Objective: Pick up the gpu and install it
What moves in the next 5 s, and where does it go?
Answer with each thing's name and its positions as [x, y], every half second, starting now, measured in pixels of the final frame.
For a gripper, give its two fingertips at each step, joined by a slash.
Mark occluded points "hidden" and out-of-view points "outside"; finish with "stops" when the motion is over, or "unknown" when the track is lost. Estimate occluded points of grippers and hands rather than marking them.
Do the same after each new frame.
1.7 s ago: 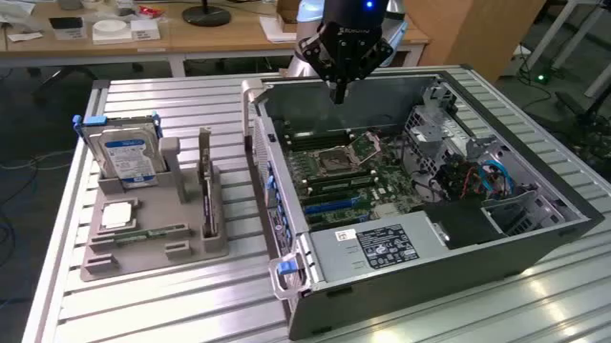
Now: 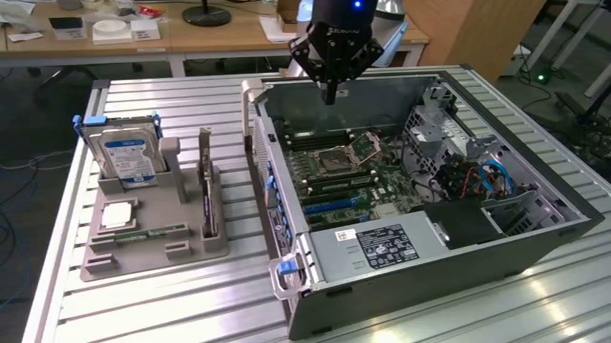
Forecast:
gripper: [327, 102]/[326, 102] [323, 102]/[322, 102] [320, 103]/[319, 103] [317, 103]/[317, 103] [315, 103]/[314, 103] [312, 104]/[311, 104] [309, 104]/[309, 104] [306, 104]/[305, 104] [303, 105]/[302, 105] [300, 105]/[299, 105] [296, 105]/[296, 105]

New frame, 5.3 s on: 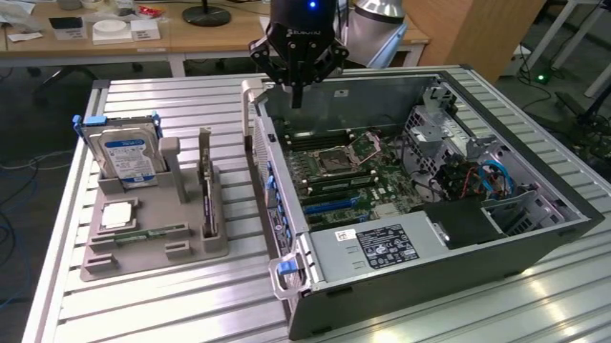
gripper: [294, 105]/[294, 105] [291, 106]/[290, 106] [287, 106]/[286, 106] [283, 107]/[283, 107] [279, 107]/[279, 107] [275, 107]/[275, 107] [271, 108]/[271, 108] [267, 108]/[267, 108] [263, 109]/[263, 109] [259, 109]/[259, 109] [255, 110]/[254, 110]

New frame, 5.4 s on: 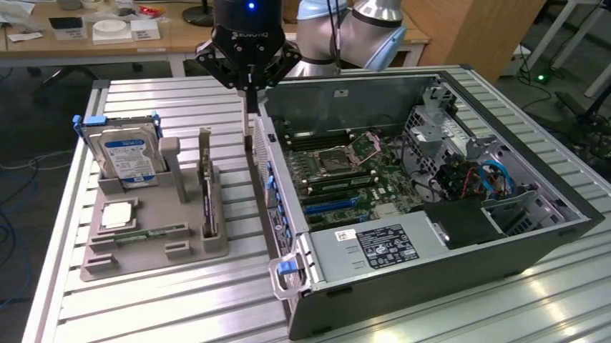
gripper: [252, 110]/[251, 110] [247, 110]/[247, 111] [243, 111]/[243, 111] [239, 111]/[239, 111] [235, 112]/[234, 112] [230, 112]/[230, 112] [226, 113]/[225, 113] [221, 113]/[221, 113] [217, 114]/[216, 114] [212, 115]/[211, 115] [206, 115]/[206, 115]

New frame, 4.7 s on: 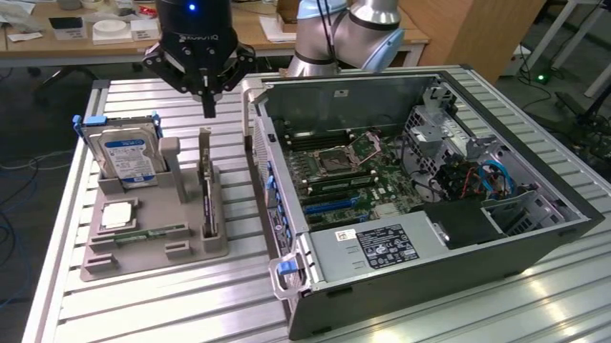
gripper: [210, 115]/[209, 115] [204, 115]/[204, 115] [199, 116]/[198, 116] [193, 117]/[192, 117] [190, 117]/[189, 117] [190, 117]/[189, 117] [190, 117]/[189, 117] [190, 117]/[189, 117] [195, 117]/[184, 118] [202, 116]/[177, 117] [208, 115]/[169, 118]

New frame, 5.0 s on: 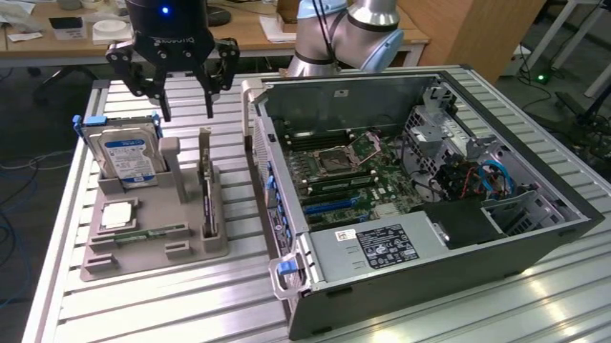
gripper: [208, 115]/[169, 118] [208, 119]/[170, 122] [209, 126]/[171, 129] [210, 132]/[172, 136] [211, 137]/[174, 141] [211, 142]/[175, 146] [212, 147]/[176, 151] [212, 151]/[177, 155] [213, 155]/[178, 159] [214, 159]/[179, 163] [214, 162]/[180, 166]

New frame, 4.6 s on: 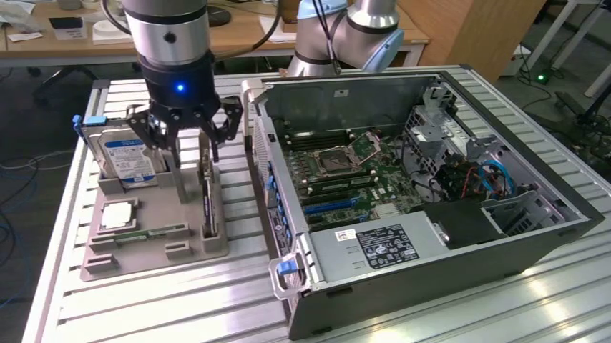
gripper: [214, 159]/[179, 163] [214, 163]/[180, 167] [214, 166]/[181, 170] [215, 169]/[181, 173] [215, 172]/[182, 176] [216, 174]/[183, 179] [218, 176]/[185, 180] [219, 178]/[186, 183] [219, 182]/[187, 187] [220, 186]/[188, 190] [220, 189]/[189, 194]

